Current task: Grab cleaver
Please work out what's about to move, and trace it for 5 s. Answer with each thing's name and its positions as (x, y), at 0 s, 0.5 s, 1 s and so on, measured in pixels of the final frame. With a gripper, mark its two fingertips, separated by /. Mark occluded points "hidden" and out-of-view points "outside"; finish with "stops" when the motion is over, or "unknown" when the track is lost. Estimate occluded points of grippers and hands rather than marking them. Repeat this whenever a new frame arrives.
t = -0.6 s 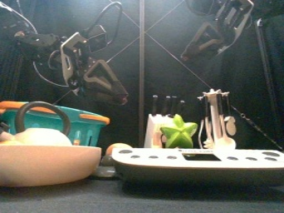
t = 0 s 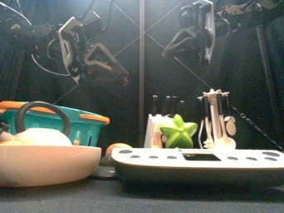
white knife block: (162, 137) (162, 137) (162, 137) (162, 137) (162, 137) (161, 137) (160, 137) (158, 137) (157, 137) (156, 137) (154, 137)
left gripper: (127, 83)/(128, 75) (120, 84)/(121, 77) (113, 85)/(114, 78) (107, 86)/(108, 80) (106, 87)/(107, 81) stops
right gripper: (165, 56)/(162, 54) (161, 67)/(158, 65) (156, 78)/(153, 75) (154, 89)/(149, 86) (158, 99)/(148, 97) (160, 104)/(147, 103) (159, 110)/(148, 109) (158, 114)/(148, 113) (157, 114)/(148, 113) (156, 114)/(149, 113) (154, 114)/(148, 113)

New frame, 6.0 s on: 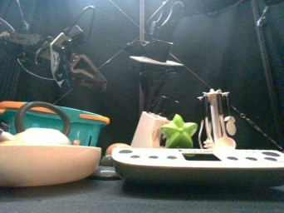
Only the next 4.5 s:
cleaver with black handle: (147, 122) (135, 119) (132, 118) (135, 115) (138, 112) (139, 110) (139, 110) (140, 108) (145, 103) (152, 97)
white knife block: (149, 136) (133, 134) (127, 135) (126, 135) stops
left gripper: (105, 89)/(106, 83) (104, 90)/(106, 84) (104, 91)/(106, 84) (105, 100)/(107, 94) (105, 110)/(108, 104) (111, 122)/(115, 116) (115, 132)/(120, 127) (117, 138)/(121, 134) (118, 140)/(121, 136) (118, 141)/(121, 137)
right gripper: (151, 113)/(146, 111) (139, 107)/(136, 105) (135, 104)/(132, 102) (139, 99)/(136, 97) (142, 93)/(139, 91) (143, 92)/(140, 90) (143, 92)/(140, 90) (145, 90)/(142, 87) (150, 85)/(147, 83) (158, 80)/(155, 78)

